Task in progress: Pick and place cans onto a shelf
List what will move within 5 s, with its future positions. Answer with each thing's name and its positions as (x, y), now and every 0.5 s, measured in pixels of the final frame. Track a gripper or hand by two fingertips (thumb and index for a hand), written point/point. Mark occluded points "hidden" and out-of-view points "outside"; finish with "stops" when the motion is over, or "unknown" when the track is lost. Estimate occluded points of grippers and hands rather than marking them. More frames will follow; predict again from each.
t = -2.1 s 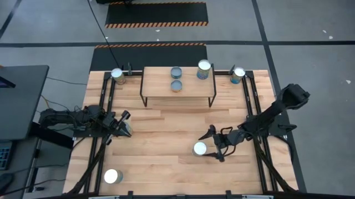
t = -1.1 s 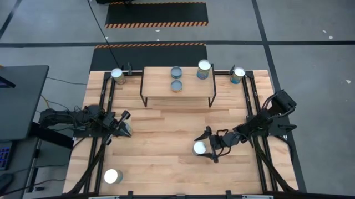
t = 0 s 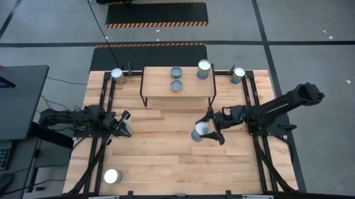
tall can with blue and yellow label: (200, 132) (195, 117) (197, 102) (200, 95) (202, 90) (204, 86) stops
robot's right gripper: (199, 137)/(195, 124) (193, 123)/(190, 109) (196, 108)/(192, 95) (198, 87)/(197, 74) (201, 85)/(199, 75) (203, 89)/(198, 79) (205, 88)/(200, 78) (205, 90)/(200, 79) (203, 90)/(199, 78) (201, 93)/(198, 81) (202, 90)/(199, 75)

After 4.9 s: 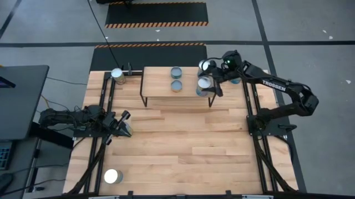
robot's right gripper: (201, 90)/(198, 76) (203, 88)/(202, 74) (202, 83)/(204, 75) (203, 82)/(204, 79) (205, 80)/(206, 78) (205, 81)/(206, 79) (201, 80)/(201, 79) (204, 80)/(204, 79) (202, 79)/(202, 77) (199, 81)/(199, 80) (191, 111)/(191, 111)

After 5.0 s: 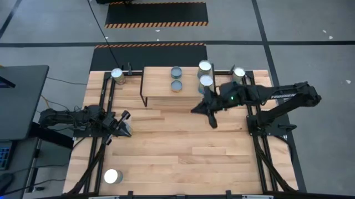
short can with teal label: (176, 73) (176, 73) (176, 73) (176, 73) hidden hidden (177, 73) (178, 74) (182, 75) stops
operator's hand: outside outside outside outside outside outside (197, 196)/(200, 188) (202, 198)/(204, 190) (207, 198)/(210, 191) (203, 198)/(206, 193) (204, 198)/(207, 192)
robot's right gripper: (191, 111)/(191, 111) (183, 134)/(183, 134) (157, 134)/(157, 134) (146, 116)/(146, 115) (153, 87)/(155, 81) (170, 82)/(172, 69) (174, 82)/(176, 71) (178, 85)/(180, 74) (183, 86)/(185, 74) (183, 85)/(184, 72) (182, 88)/(183, 77)

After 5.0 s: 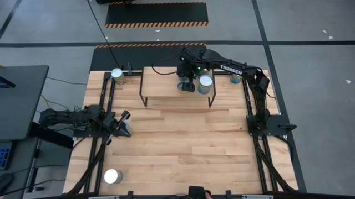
operator's hand: (204, 198)/(207, 192) (208, 198)/(211, 192) (207, 198)/(209, 192) (197, 198)/(199, 191) (199, 198)/(202, 191) (199, 198)/(202, 191) (198, 198)/(200, 196) outside outside outside outside
robot's right gripper: (182, 88)/(183, 77) (185, 88)/(186, 76) (186, 86)/(187, 74) (175, 83)/(176, 71) (177, 87)/(178, 75) (178, 86)/(179, 74) (177, 89)/(178, 77) (183, 77)/(186, 63) (211, 52)/(220, 43) (230, 67)/(242, 65) (235, 74)/(246, 78)

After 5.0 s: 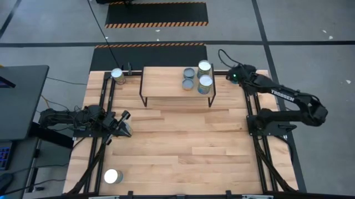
tall can with blue and red label: (237, 76) (237, 76) hidden hidden (239, 76) (239, 77) hidden (236, 45) (203, 42) (172, 63) (168, 81)
operator's hand: outside outside (237, 197)/(240, 190) (232, 198)/(235, 194) (231, 198)/(234, 194) (232, 198)/(235, 195) outside outside outside outside outside
robot's right gripper: (235, 73)/(246, 77) (238, 74)/(249, 80) (234, 70)/(242, 78) (234, 69)/(243, 76) (236, 70)/(245, 77) (237, 71)/(245, 77) (242, 66)/(251, 73) (243, 47)/(251, 54) (204, 38)/(216, 36) (169, 66)/(176, 56) (167, 84)/(170, 73)

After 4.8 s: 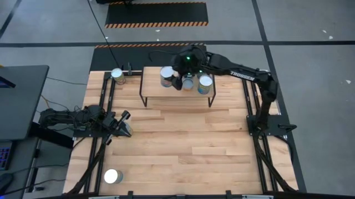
tall can with blue and red label: (167, 77) (170, 86) (171, 87) stops
robot's left gripper: (131, 136)/(130, 137) (130, 135)/(129, 136) (128, 131)/(127, 132) (130, 131)/(129, 132) (128, 126)/(124, 132) (135, 135)/(130, 142) (119, 162)/(118, 169) (103, 171)/(107, 182) (107, 167)/(114, 178) (109, 172)/(117, 182) (106, 177)/(114, 186)
robot's right gripper: (165, 78)/(169, 68) (169, 90)/(169, 79) (170, 91)/(170, 80) (173, 88)/(174, 77) (173, 88)/(174, 75) (180, 93)/(182, 76) (182, 122)/(185, 103) (178, 135)/(181, 118) (177, 139)/(180, 122) stops

